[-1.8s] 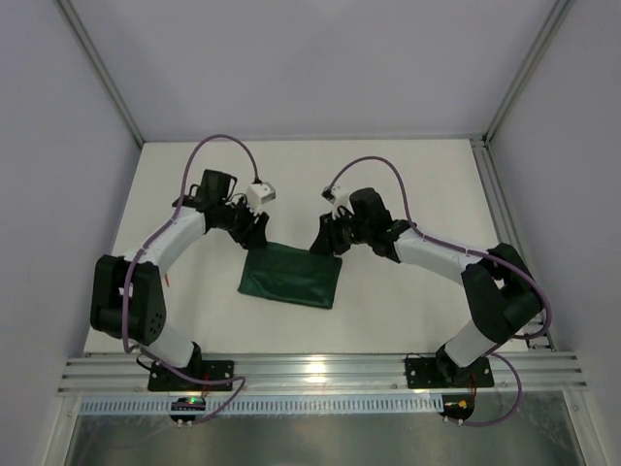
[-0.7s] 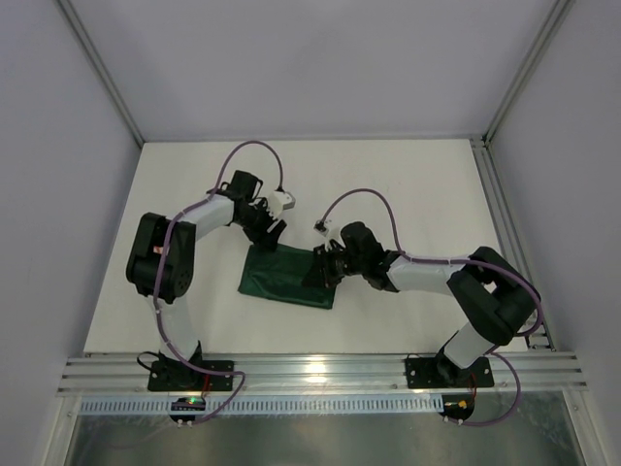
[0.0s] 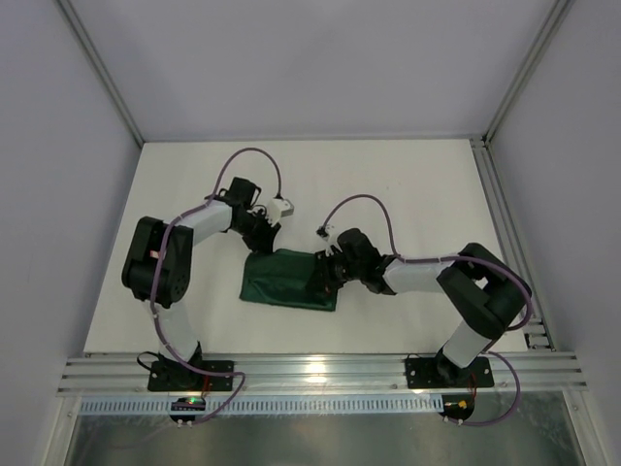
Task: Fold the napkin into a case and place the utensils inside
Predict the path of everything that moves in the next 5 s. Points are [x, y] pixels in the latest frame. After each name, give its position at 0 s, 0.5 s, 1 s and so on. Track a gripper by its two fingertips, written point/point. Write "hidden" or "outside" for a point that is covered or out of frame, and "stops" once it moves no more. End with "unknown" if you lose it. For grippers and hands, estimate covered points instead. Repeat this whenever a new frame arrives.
robot's left gripper: [270, 251]/[272, 254] [256, 249]/[262, 255] [257, 251]/[262, 256] [259, 255]/[261, 257] [259, 261]/[259, 261] [287, 252]/[294, 264] [317, 250]/[322, 263] [325, 263]/[325, 264] [326, 264]/[326, 264] [327, 265]/[327, 265] [337, 261]/[337, 261]
robot's right gripper: [307, 287]/[309, 285] [327, 261]/[332, 260] [328, 259]/[332, 258] [325, 262]/[327, 262] [328, 262]/[328, 262] [326, 261]/[326, 261] [326, 265]/[326, 265] [326, 264]/[327, 264] [340, 255]/[346, 254] [340, 262]/[342, 262] [335, 259]/[335, 259]

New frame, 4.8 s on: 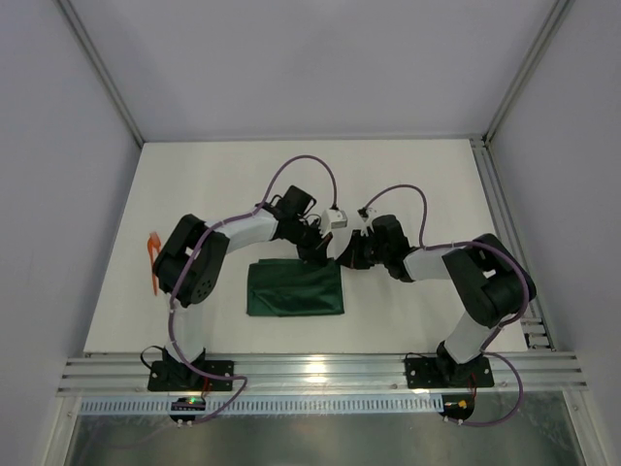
robot's left gripper: [328, 265]/[328, 265] [333, 265]/[333, 265] [330, 263]/[332, 267] [326, 246]/[332, 256] [284, 264]/[288, 272] [258, 286]/[262, 292] [255, 286]/[258, 293] [263, 293]/[264, 298] [263, 305]/[263, 309] [261, 302]/[263, 309] [244, 249]/[257, 276]
robot's right gripper: [338, 261]/[338, 261] [335, 260]/[335, 260] [337, 256]/[342, 256] [349, 246]/[355, 245] [326, 277]/[327, 276] [329, 285]/[329, 285] [328, 276]/[329, 276] [315, 274]/[315, 274] [319, 282]/[319, 282] [325, 287]/[325, 287] [327, 241]/[338, 234]

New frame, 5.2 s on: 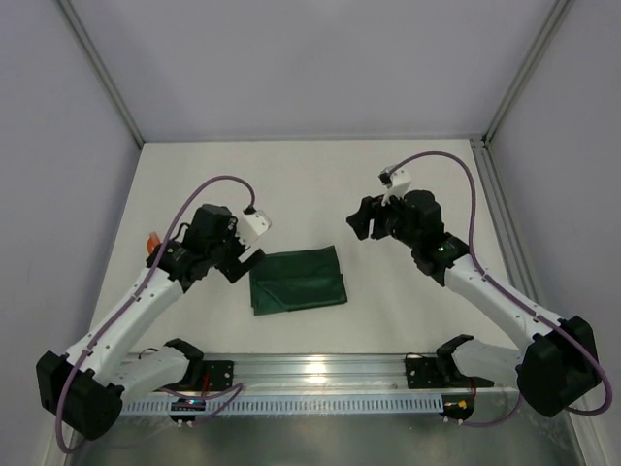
robot's left gripper: [220, 236]/[244, 264] [188, 226]/[219, 236] [194, 243]/[220, 249] [228, 255]/[250, 261] [245, 259]/[264, 266] [260, 263]/[273, 267] [265, 276]/[265, 276] [269, 276]/[269, 276] [269, 278]/[269, 278] [266, 287]/[266, 287] [264, 284]/[264, 284]
robot's right gripper: [347, 219]/[366, 212] [358, 219]/[384, 217] [344, 245]/[362, 241] [323, 265]/[329, 262] [316, 280]/[317, 279] [314, 287]/[314, 287] [313, 286]/[313, 286] [310, 283]/[310, 283] [310, 279]/[310, 279] [309, 279]/[309, 279] [321, 264]/[328, 263]

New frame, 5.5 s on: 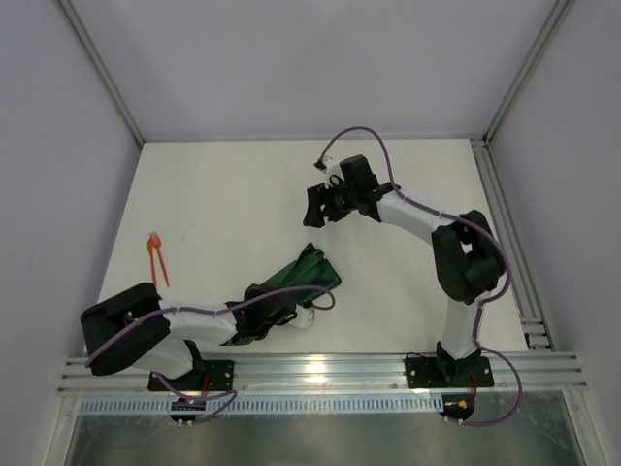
dark green napkin: [294, 284] [294, 284] [294, 284] [294, 285] [293, 285] [293, 286] [293, 286] [292, 291] [288, 300] [283, 307] [279, 311]
robot's left gripper: [264, 286]/[264, 286] [265, 286]/[265, 286] [265, 285]/[265, 286] [266, 284]/[266, 287] [265, 289]/[265, 289] [264, 289]/[264, 289] [264, 289]/[264, 289] [263, 289]/[263, 289] [257, 283]/[259, 290] [253, 283]/[257, 299] [248, 289]/[255, 314]
robot's right gripper: [305, 224]/[322, 216] [302, 244]/[306, 241] [310, 261]/[310, 260] [309, 266]/[310, 266] [308, 251]/[312, 247] [310, 249]/[318, 242] [306, 253]/[312, 246] [309, 258]/[309, 257] [317, 269]/[317, 268] [315, 280]/[316, 280] [312, 291]/[313, 290]

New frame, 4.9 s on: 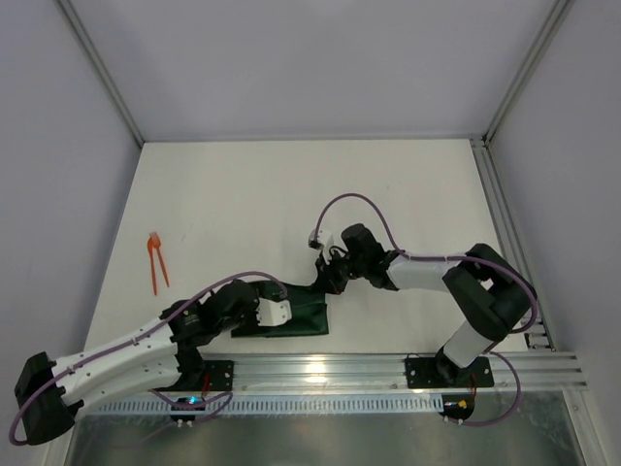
dark green napkin: [280, 310] [274, 315] [271, 318] [273, 315] [278, 305] [280, 291] stops
robot's left gripper: [249, 291]/[254, 316] [243, 275]/[252, 291] [242, 274]/[249, 285] [239, 313]/[240, 321] [241, 294]/[242, 301] [250, 265]/[251, 270] [250, 248]/[256, 264] [269, 240]/[284, 260] [272, 253]/[274, 256] stops
robot's right gripper: [313, 289]/[313, 288] [309, 301]/[310, 300] [308, 303]/[308, 303] [308, 303]/[308, 303] [308, 301]/[308, 301] [308, 292]/[308, 292] [310, 295]/[310, 295] [310, 295]/[310, 295] [309, 295]/[309, 294] [307, 289]/[319, 275] [296, 253]/[306, 247]

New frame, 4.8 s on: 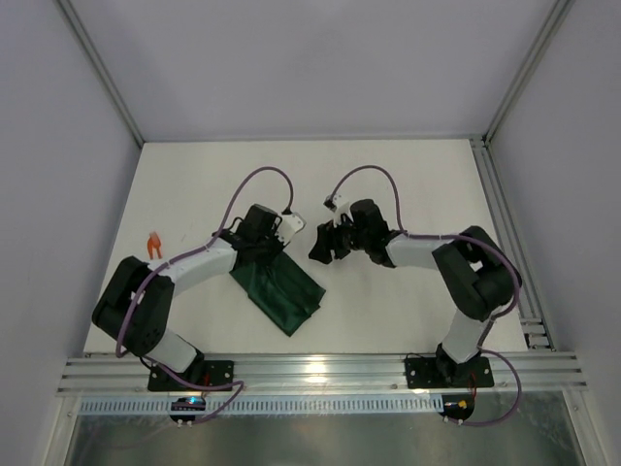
robot's left gripper: [270, 255]/[270, 255] [269, 255]/[269, 255] [267, 259]/[267, 259] [267, 257]/[268, 258] [244, 242]/[257, 252] [224, 271]/[232, 278] [231, 281]/[232, 282] [235, 281]/[235, 281] [235, 280]/[235, 280] stops
robot's right gripper: [309, 256]/[321, 248] [290, 255]/[299, 251] [276, 265]/[283, 263] [272, 270]/[279, 267] [268, 269]/[275, 266] [266, 269]/[273, 267] [261, 274]/[265, 273] [260, 272]/[267, 269] [262, 268]/[267, 266] [262, 271]/[264, 270] [256, 275]/[259, 273]

